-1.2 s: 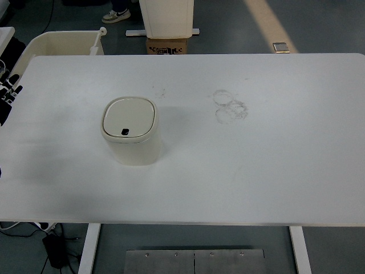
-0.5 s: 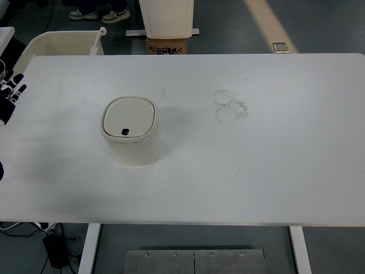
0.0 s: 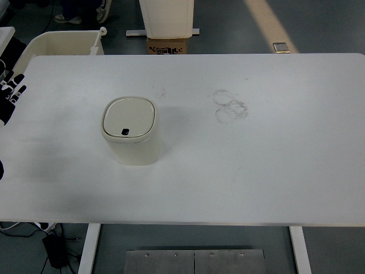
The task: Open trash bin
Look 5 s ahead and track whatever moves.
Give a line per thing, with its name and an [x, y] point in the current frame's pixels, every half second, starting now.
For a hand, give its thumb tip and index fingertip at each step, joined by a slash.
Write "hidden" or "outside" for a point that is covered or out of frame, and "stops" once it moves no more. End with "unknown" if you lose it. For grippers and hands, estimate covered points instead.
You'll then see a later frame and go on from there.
cream trash bin lid: [129, 118] [129, 118] [129, 118] [129, 118] [129, 118] [129, 118] [129, 118] [129, 118] [129, 118] [129, 114] [128, 98]
black and white robot hand: [26, 86]/[23, 75] [21, 69]/[20, 58] [41, 42]/[37, 28] [97, 57]/[104, 43] [148, 91]/[147, 51] [159, 116]/[168, 70] [141, 133]/[154, 86] [137, 145]/[151, 101] [133, 154]/[146, 111] [134, 149]/[145, 105] [140, 110]/[151, 62]

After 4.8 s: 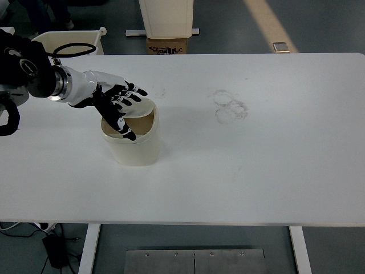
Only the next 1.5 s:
cream trash bin lid: [128, 107] [127, 86] stops
black and white robot hand: [135, 139]/[147, 94] [147, 66]/[157, 11] outside outside

